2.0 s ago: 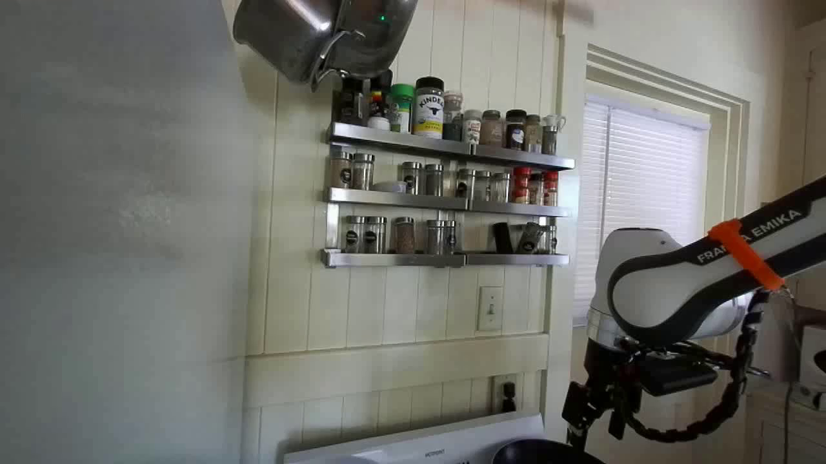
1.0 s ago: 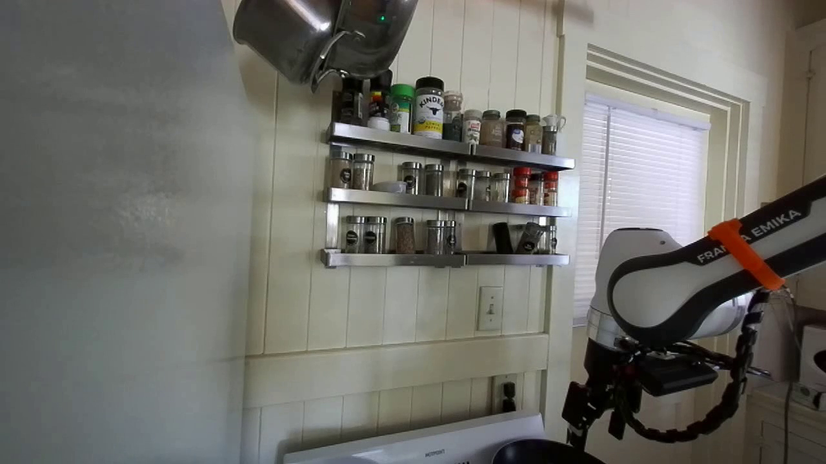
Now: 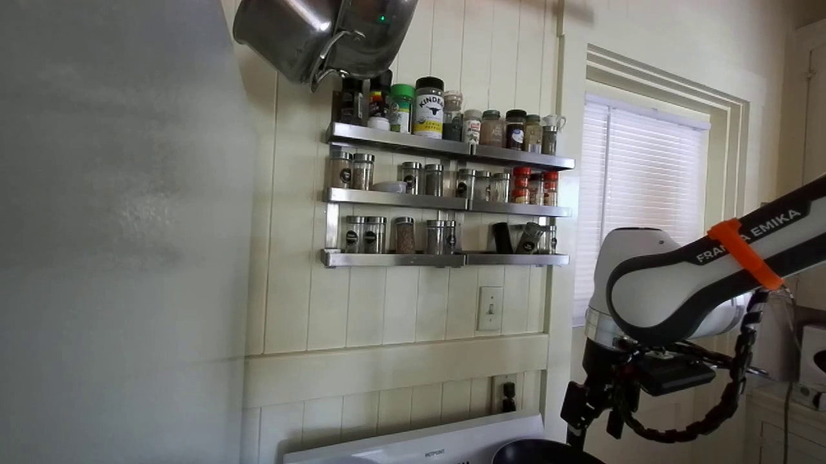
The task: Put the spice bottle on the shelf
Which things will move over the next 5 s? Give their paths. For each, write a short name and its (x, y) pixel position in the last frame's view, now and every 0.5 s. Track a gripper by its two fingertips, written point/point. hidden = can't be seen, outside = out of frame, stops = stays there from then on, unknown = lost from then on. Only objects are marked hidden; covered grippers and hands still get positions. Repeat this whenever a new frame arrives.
gripper: (612, 435)/(577, 447) outside outside outside outside outside outside outside outside outside (515, 447)/(492, 458)

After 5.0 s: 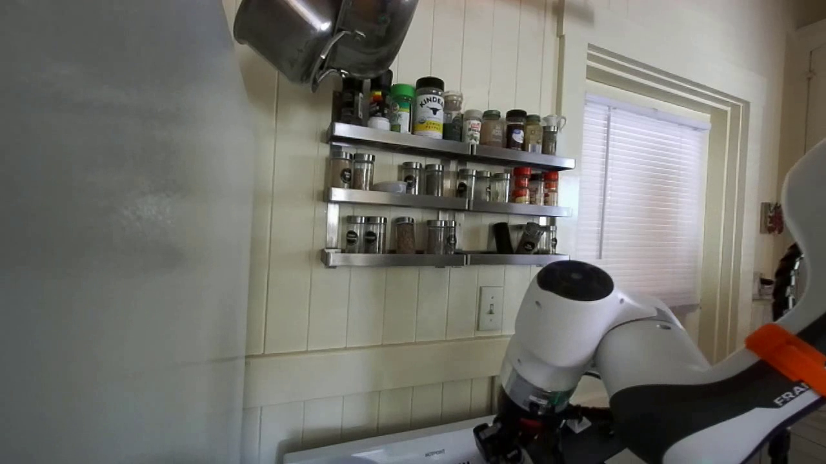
glass spice bottle with silver lid: hidden (546, 398) (561, 361) (556, 331) (539, 239) (505, 216) (492, 215) (502, 239) (517, 242) (510, 236) (500, 232)
gripper: (515, 447)/(492, 458) (544, 378)/(521, 385) (558, 345)/(535, 352) (555, 319)/(532, 326) (544, 223)/(522, 229) (510, 209)/(489, 212) (492, 199)/(472, 198) (512, 240)/(492, 239) (527, 237)/(506, 236) (520, 218)/(500, 218) (508, 220)/(488, 219)

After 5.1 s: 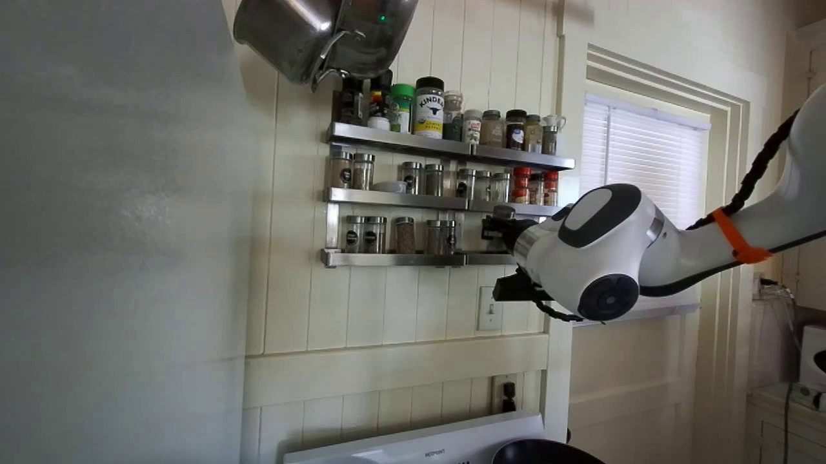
glass spice bottle with silver lid: (498, 232) (498, 232) (496, 233) (493, 234) (490, 235) (488, 235) (487, 235) (485, 235) stops
gripper: (506, 220)/(487, 220) (508, 218)/(489, 217) (507, 220)/(487, 219) (500, 221)/(481, 221) (495, 225)/(477, 225) (493, 225)/(475, 225) stops

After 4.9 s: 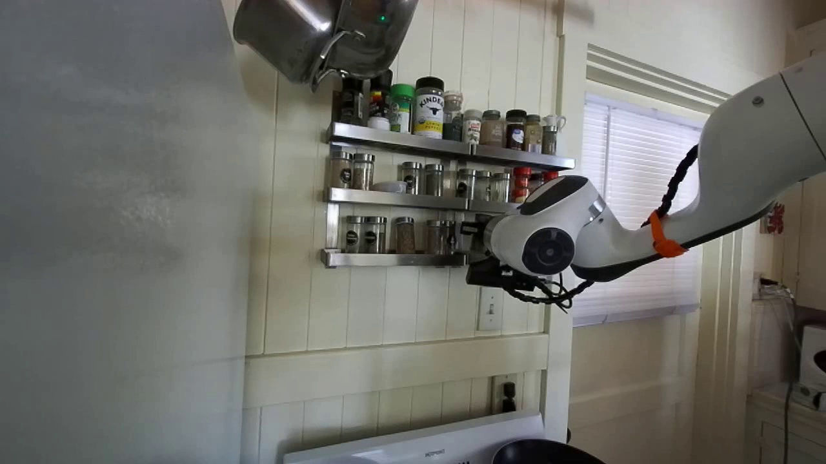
gripper: (488, 228)/(471, 226) (489, 232)/(472, 229) (490, 229)/(473, 227) (490, 231)/(472, 229) (487, 230)/(470, 229) (479, 232)/(461, 232) (475, 235)/(457, 235) (484, 238)/(450, 237) (478, 239)/(455, 238) stops

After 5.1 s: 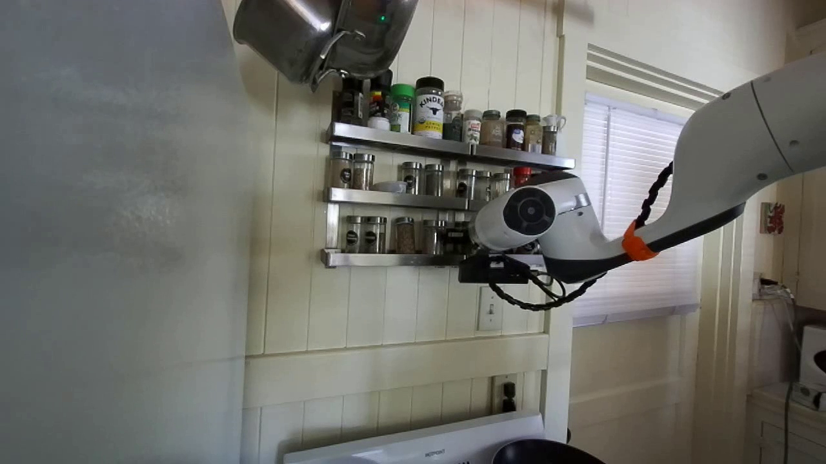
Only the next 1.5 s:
gripper: (478, 241)/(455, 241) (486, 245)/(462, 244) (488, 249)/(474, 249) (485, 289)/(458, 290)

